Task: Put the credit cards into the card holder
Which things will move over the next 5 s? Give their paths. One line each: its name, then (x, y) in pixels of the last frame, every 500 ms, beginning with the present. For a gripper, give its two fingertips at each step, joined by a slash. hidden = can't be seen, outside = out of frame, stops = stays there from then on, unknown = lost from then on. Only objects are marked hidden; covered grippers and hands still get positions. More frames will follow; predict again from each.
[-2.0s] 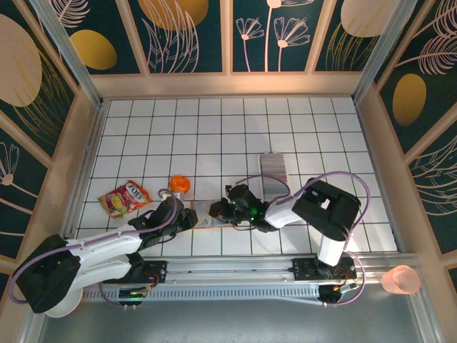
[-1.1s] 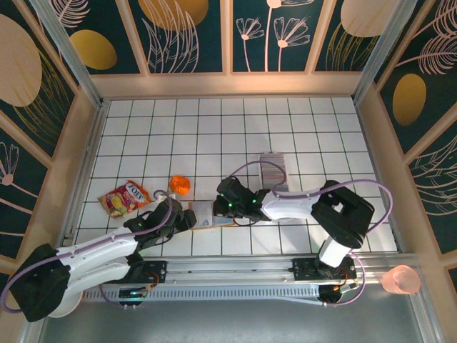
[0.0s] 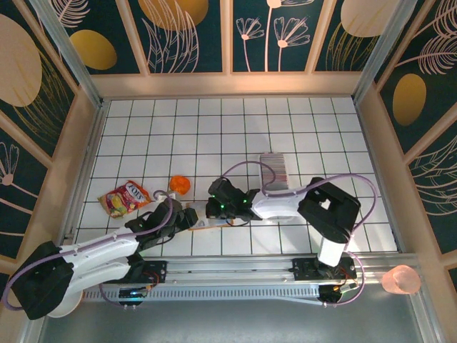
robot's left gripper: (187, 217)/(195, 214) (186, 218)/(194, 215) (186, 218)/(194, 215) (187, 218)/(194, 215) (189, 218)/(196, 215) (203, 207)/(209, 204) (216, 209)/(217, 209) (217, 210)/(217, 210) (215, 211)/(215, 211) (207, 214)/(207, 214) (208, 213)/(208, 213)
robot's right gripper: (209, 211)/(209, 211) (232, 206)/(242, 207) (242, 206)/(252, 208) (242, 204)/(245, 205) (243, 206)/(243, 206) (242, 207)/(242, 207) (240, 209)/(240, 209) (229, 205)/(229, 205) (219, 205)/(219, 205) stops

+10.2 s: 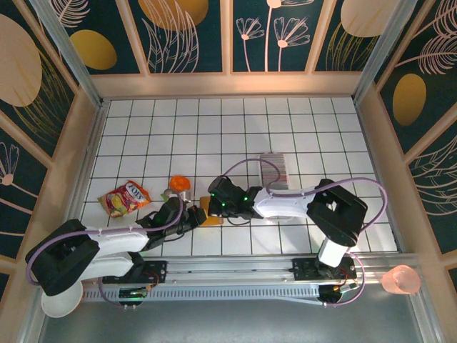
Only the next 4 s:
robot's left gripper: (205, 215)/(205, 215) (205, 215)/(205, 215) (205, 215)/(205, 215) (205, 215)/(205, 215) (205, 215)/(205, 215) (198, 215)/(200, 214) (157, 164)/(180, 155) (101, 174)/(125, 160) (115, 167)/(141, 159)
robot's right gripper: (212, 209)/(212, 209) (213, 207)/(213, 207) (212, 207)/(212, 207) (211, 208)/(211, 208) (211, 209)/(211, 209) (210, 206)/(216, 207) (245, 137)/(264, 139) (308, 160)/(332, 163) (307, 159)/(331, 161)

